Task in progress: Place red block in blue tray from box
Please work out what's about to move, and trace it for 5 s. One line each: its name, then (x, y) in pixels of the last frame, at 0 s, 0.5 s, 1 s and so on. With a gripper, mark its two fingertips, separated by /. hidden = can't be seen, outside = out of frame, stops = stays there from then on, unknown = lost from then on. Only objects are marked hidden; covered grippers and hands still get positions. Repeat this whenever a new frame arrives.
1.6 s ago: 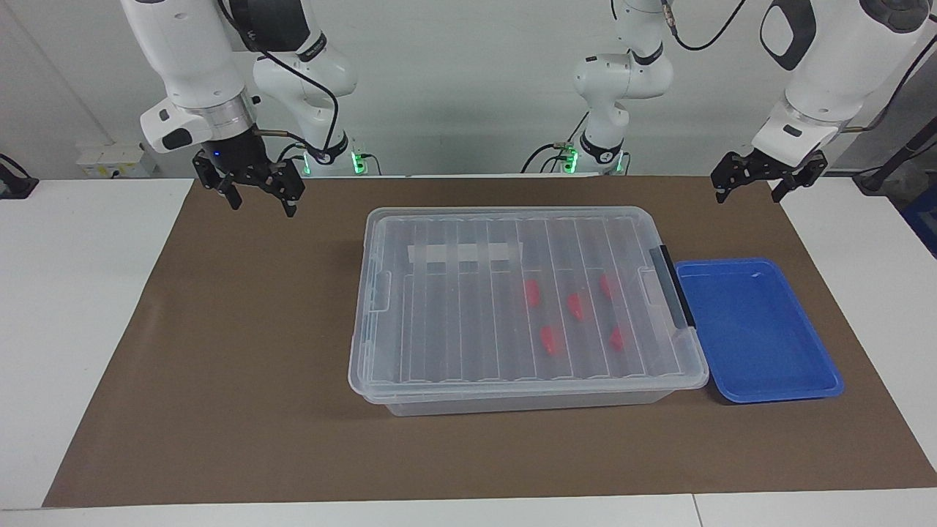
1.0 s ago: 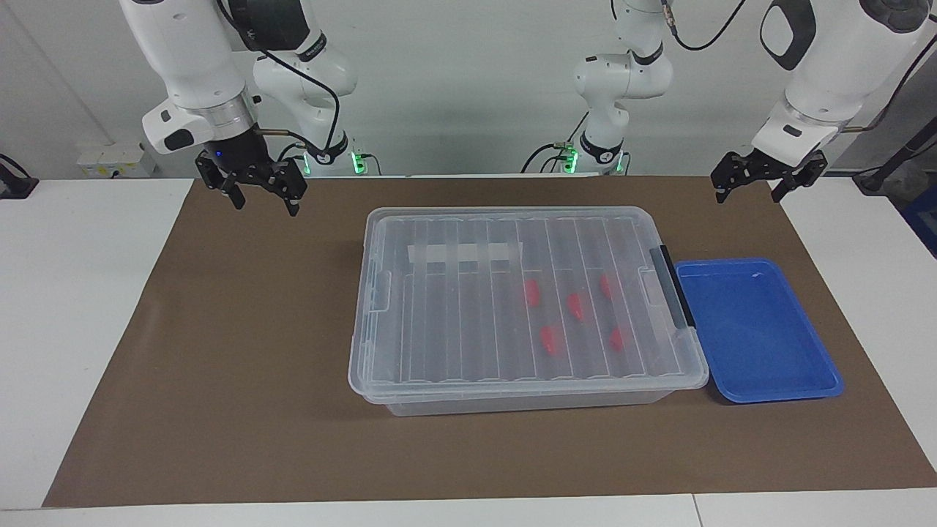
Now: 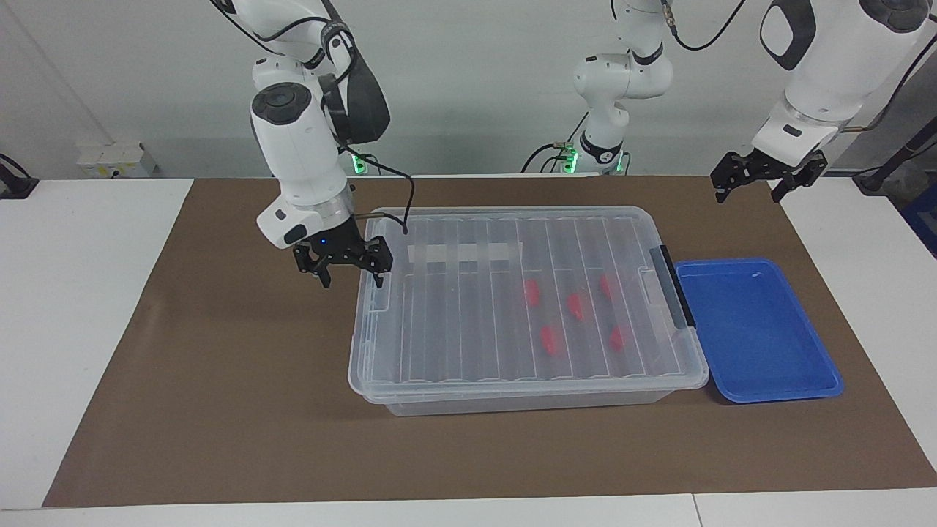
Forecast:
clear plastic box lid: (521, 299) (516, 299) (502, 299) (454, 298) (428, 297) (417, 297) stops
robot's left gripper: (724, 198)/(775, 196) (724, 198)/(775, 196) (724, 198)/(775, 196) (724, 198)/(775, 196) (724, 198)/(775, 196) (724, 198)/(775, 196) (724, 198)/(775, 196) (725, 202)/(775, 195) (673, 218)/(716, 202) (619, 256)/(657, 242) (599, 282)/(635, 269)
robot's right gripper: (329, 282)/(377, 283) (329, 289)/(376, 290) (300, 292)/(347, 291) (253, 299)/(301, 292) (227, 302)/(276, 289) (226, 301)/(275, 289) (223, 288)/(275, 276) (241, 243)/(294, 241) (229, 201)/(283, 206) stops

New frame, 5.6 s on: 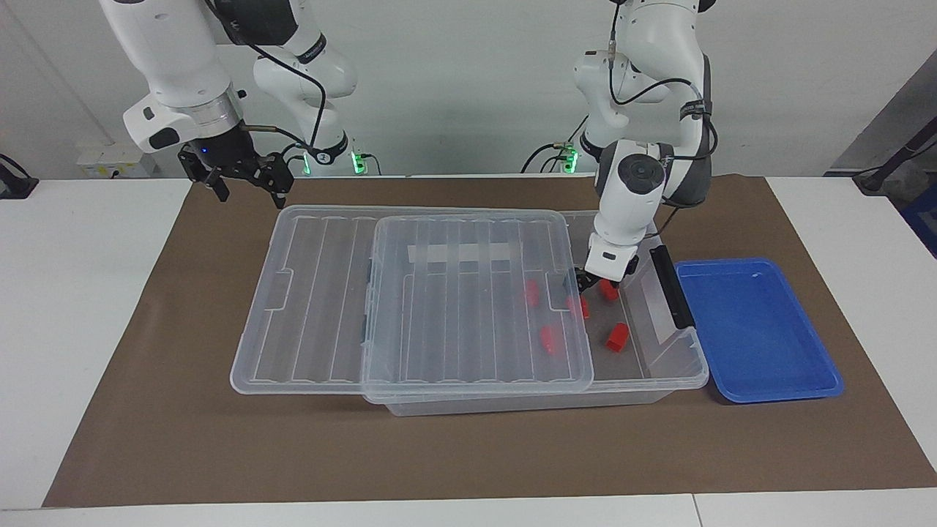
red block: (577, 306) (577, 306) (577, 306) (580, 306) (583, 309) (587, 307) (597, 301) (621, 282) (694, 245) (755, 248) (770, 283)
robot's left gripper: (577, 298)/(612, 285) (571, 308)/(604, 295) (565, 307)/(598, 293) (564, 306)/(586, 296) (569, 305)/(581, 299) (573, 301)/(584, 296) (586, 302)/(598, 297) (614, 274)/(627, 269) (676, 234)/(691, 229) (752, 250)/(766, 247) (756, 285)/(770, 284)
robot's right gripper: (227, 197)/(280, 204) (227, 197)/(280, 204) (227, 197)/(280, 204) (227, 197)/(279, 204) (227, 197)/(279, 204) (224, 211)/(277, 217) (220, 243)/(271, 249) (209, 289)/(252, 295) (209, 328)/(226, 331) (212, 348)/(212, 348) (238, 353)/(238, 353)

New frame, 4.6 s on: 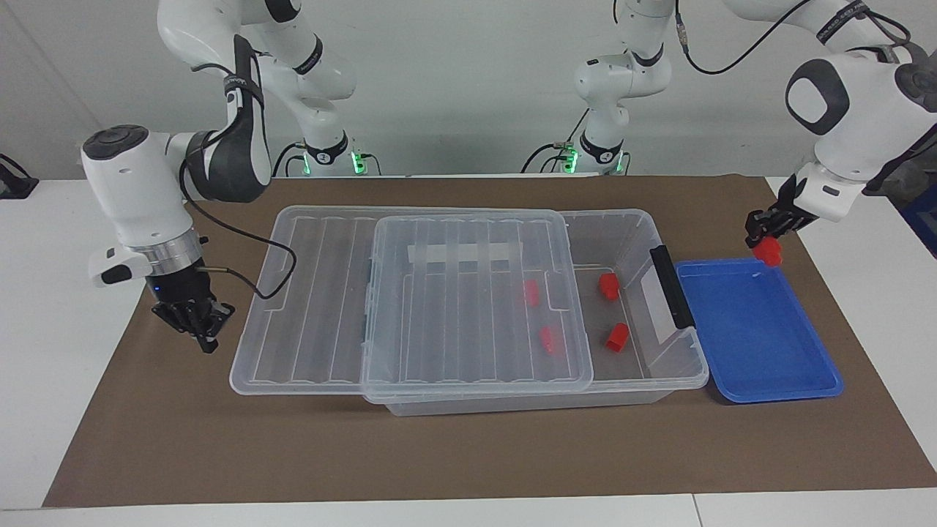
clear plastic box lid: (414, 299) (421, 300) (438, 300) (461, 300) (493, 299) (512, 299) stops
red block: (767, 250) (771, 293) (755, 311) (741, 321) stops
robot's left gripper: (749, 262)/(764, 260) (759, 289)/(774, 288) (746, 303)/(760, 302) (727, 318)/(740, 316) (718, 315)/(748, 312) (738, 261)/(778, 258) (739, 198)/(782, 196) (738, 195)/(782, 194) (691, 207)/(740, 212) (689, 207)/(739, 213) (723, 207)/(777, 211)
robot's right gripper: (214, 350)/(215, 350) (241, 352)/(242, 352) (255, 351)/(256, 351) (280, 346)/(281, 346) (327, 337)/(328, 337) (339, 334)/(339, 334) (348, 331)/(348, 331) (328, 310)/(329, 310) (279, 275)/(317, 274) (255, 242)/(309, 242) (245, 232)/(301, 233)

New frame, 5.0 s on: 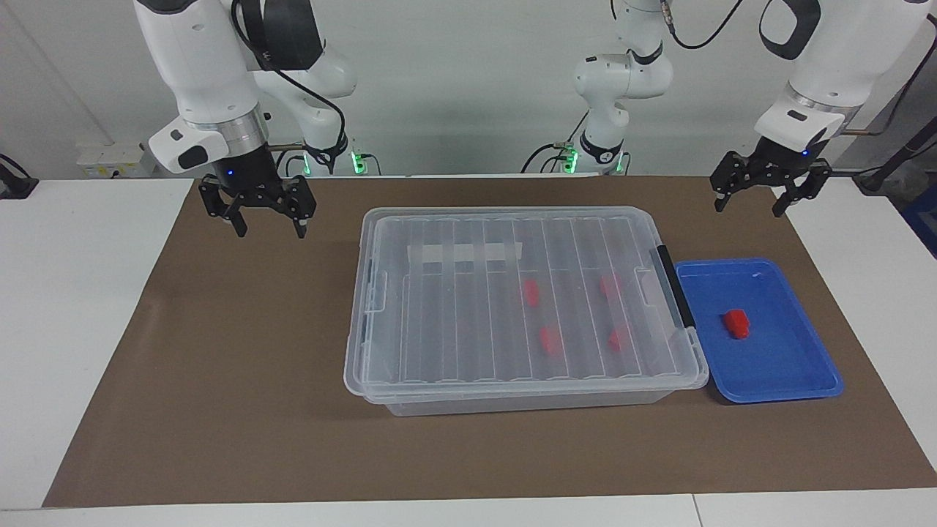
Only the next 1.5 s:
robot's right gripper: (245, 232)/(301, 233) (242, 207)/(297, 209) (230, 187)/(283, 190) (230, 185)/(283, 189)

